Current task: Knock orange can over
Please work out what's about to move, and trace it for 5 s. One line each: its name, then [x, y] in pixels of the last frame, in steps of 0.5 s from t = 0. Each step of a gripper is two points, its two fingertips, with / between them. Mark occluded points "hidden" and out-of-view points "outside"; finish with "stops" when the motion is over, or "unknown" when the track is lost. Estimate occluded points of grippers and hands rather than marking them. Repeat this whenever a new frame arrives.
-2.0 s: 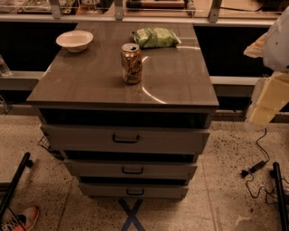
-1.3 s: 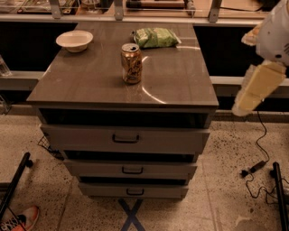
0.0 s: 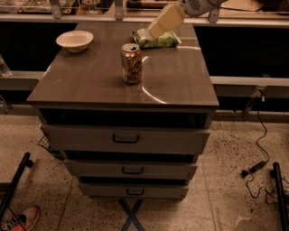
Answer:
orange can: [131, 64] [131, 64] [131, 64] [131, 64] [131, 64] [132, 62] [133, 59] [128, 47] [124, 35] [128, 21] [131, 18]
robot gripper: [148, 37]/[167, 7] [144, 44]/[163, 18] [136, 50]/[156, 26] [126, 55]/[147, 32] [116, 60]/[138, 39] [117, 55]/[135, 39] [122, 50]/[135, 40] [113, 38]/[125, 28] [103, 26]/[116, 16] [107, 14]/[118, 5] [109, 14]/[120, 4]

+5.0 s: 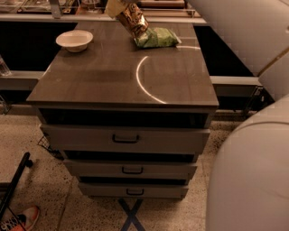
orange can: [131, 18] [131, 26] [133, 39] [134, 45] [134, 47] [136, 52] [138, 60] [138, 63] [139, 67] [138, 67] [134, 68]
robot gripper: [109, 14]/[120, 4] [110, 23]/[121, 12] [113, 39]/[123, 27] [116, 48]/[125, 34] [116, 51]/[125, 37] [119, 57]/[127, 43] [121, 66]/[128, 51] [121, 70]/[129, 55] [122, 74]/[130, 58] [122, 76]/[130, 57] [120, 83]/[131, 52]

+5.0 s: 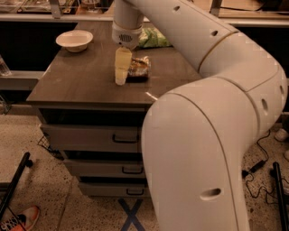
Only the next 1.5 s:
robot gripper: [120, 83]/[131, 52] [128, 78]/[137, 49] [136, 74]/[143, 46] [141, 71]/[147, 43]

